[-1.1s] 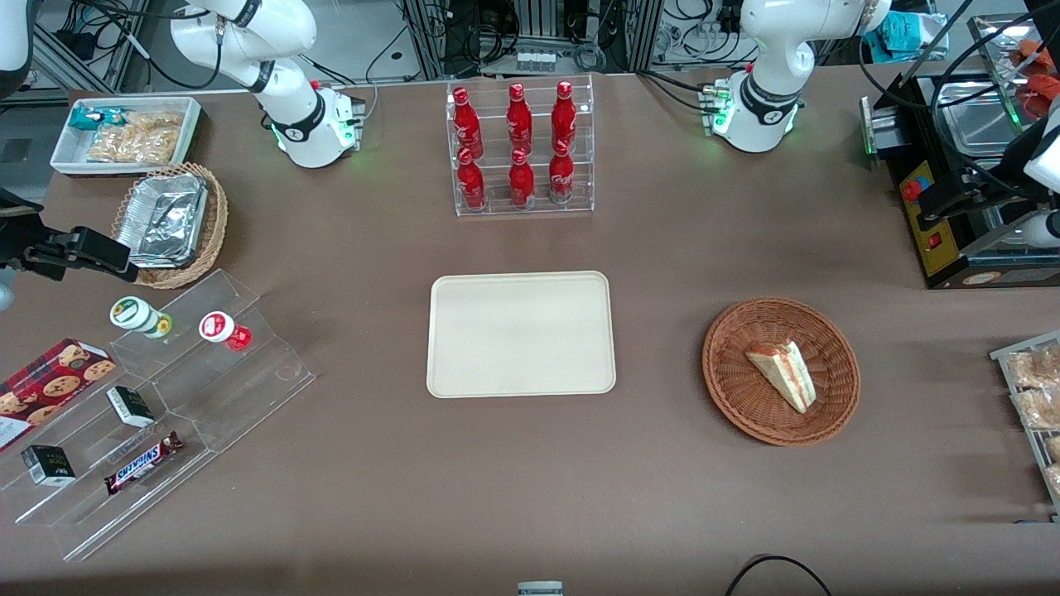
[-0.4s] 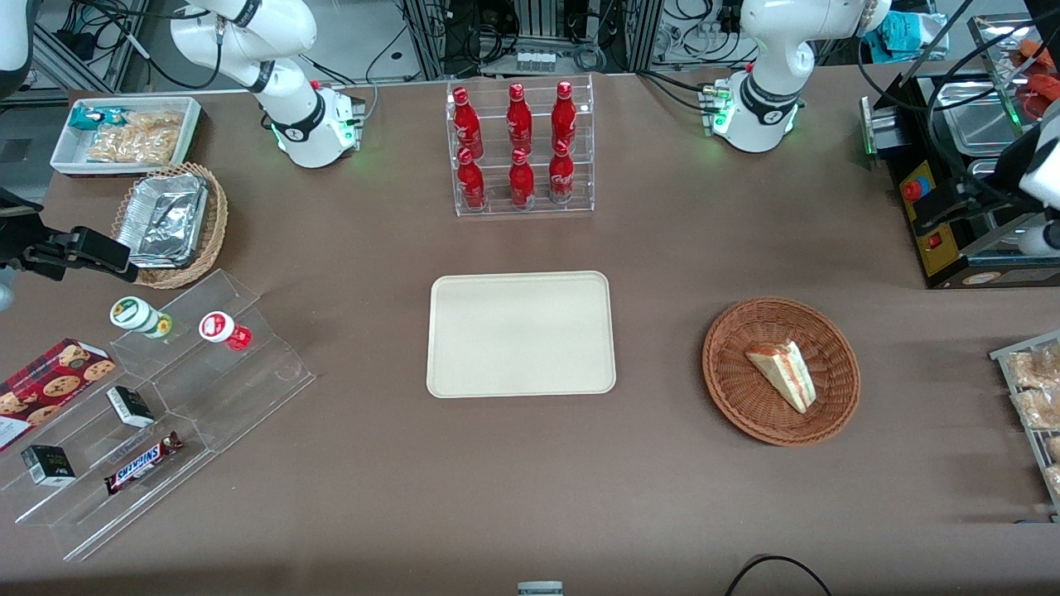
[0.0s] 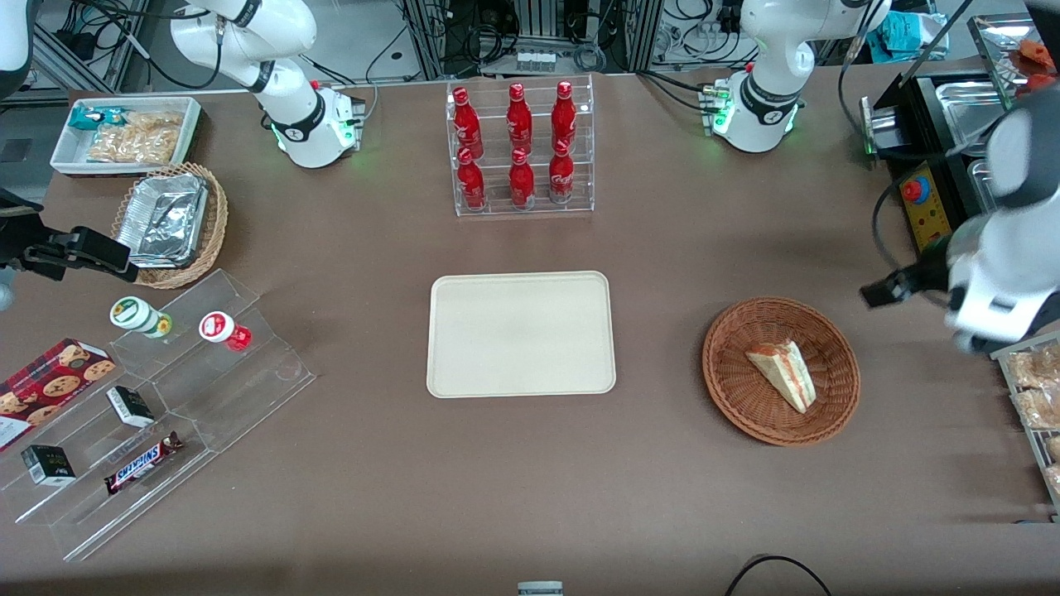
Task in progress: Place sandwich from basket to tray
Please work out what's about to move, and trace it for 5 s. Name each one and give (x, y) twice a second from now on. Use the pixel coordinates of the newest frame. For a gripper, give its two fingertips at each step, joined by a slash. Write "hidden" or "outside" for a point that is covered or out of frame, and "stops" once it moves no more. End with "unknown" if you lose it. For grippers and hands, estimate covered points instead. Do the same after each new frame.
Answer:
triangular sandwich: (785, 372) (785, 372) (785, 372) (785, 372) (746, 369) (652, 356) (549, 335) (529, 327) stops
gripper: (866, 294)/(919, 265) (809, 366)/(846, 333) (781, 373)/(813, 341) (772, 366)/(795, 343) (761, 372)/(771, 364) (618, 332)/(629, 329) (538, 316)/(549, 315) (525, 310)/(538, 309) (511, 310)/(555, 305) (616, 295)/(671, 290) (752, 258)/(813, 251)

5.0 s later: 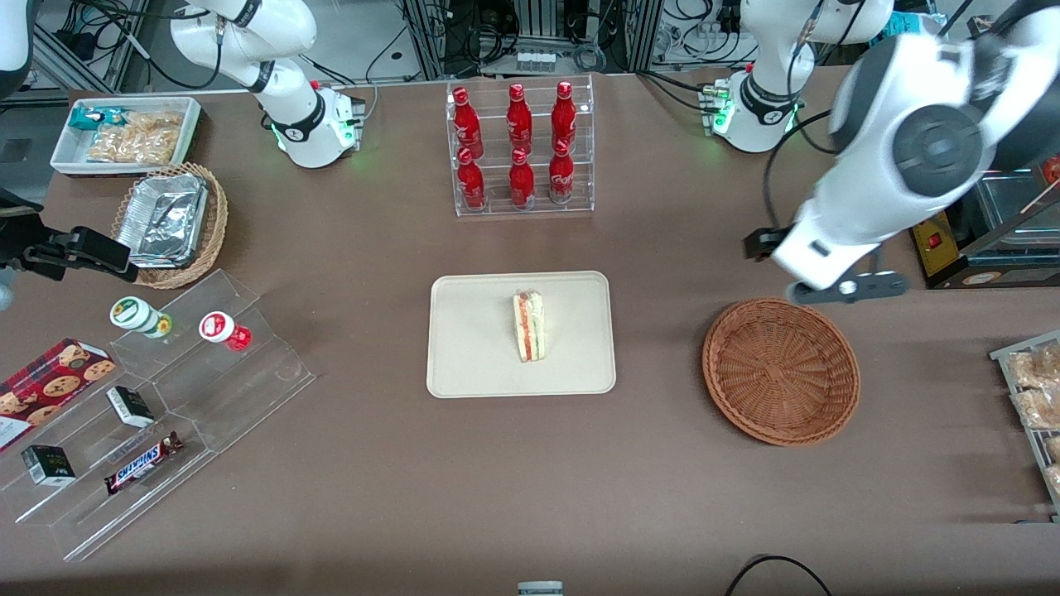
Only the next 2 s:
gripper: (759, 256)/(820, 249) (843, 232)/(911, 227) (857, 230)/(926, 225) (870, 235)/(939, 230) (873, 239)/(942, 234)

